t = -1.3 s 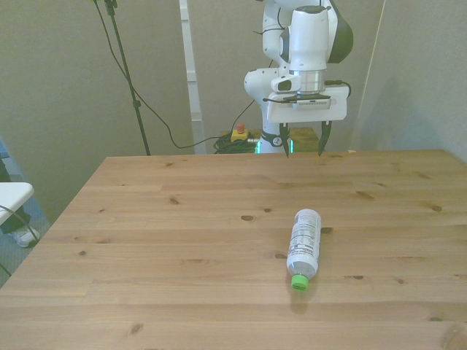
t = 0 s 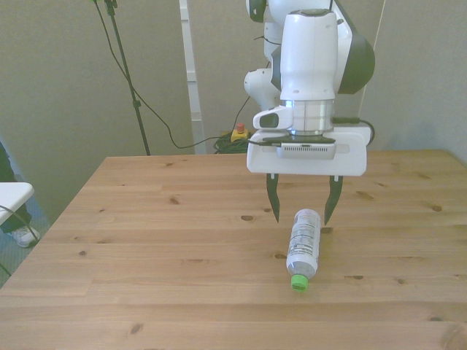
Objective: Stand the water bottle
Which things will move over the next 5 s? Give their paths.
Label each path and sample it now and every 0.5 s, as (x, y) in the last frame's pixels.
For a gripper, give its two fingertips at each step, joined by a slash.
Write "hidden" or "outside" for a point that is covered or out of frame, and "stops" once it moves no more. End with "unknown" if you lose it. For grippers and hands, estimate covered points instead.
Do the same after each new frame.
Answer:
white-labeled water bottle with green cap: (304, 248) (304, 248) (304, 248) (304, 248) (304, 249) (304, 249) (320, 238) (337, 226) (294, 191) (273, 200) (269, 234)
robot gripper with black fingers: (278, 222)/(325, 225) (280, 256)/(327, 263) (280, 284)/(328, 294) (278, 288)/(322, 297) (284, 289)/(315, 296) (288, 291)/(309, 296) (312, 255)/(335, 260) (335, 219)/(361, 224) (289, 170)/(312, 176) (264, 174)/(287, 179) (257, 207)/(280, 214)

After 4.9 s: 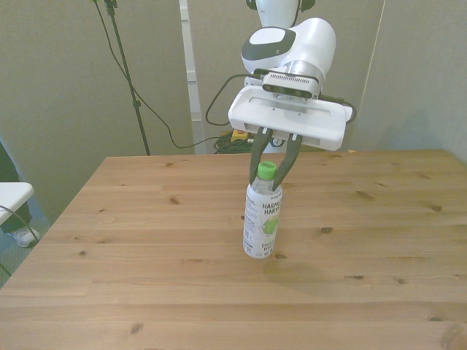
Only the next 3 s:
white-labeled water bottle with green cap: (262, 214) (269, 239) (269, 246) (269, 254) stops
robot gripper with black fingers: (250, 185)/(274, 191) (253, 212)/(280, 219) (249, 218)/(279, 226) (244, 224)/(278, 234) (245, 198)/(290, 207) (251, 157)/(300, 163) (251, 118)/(295, 120)

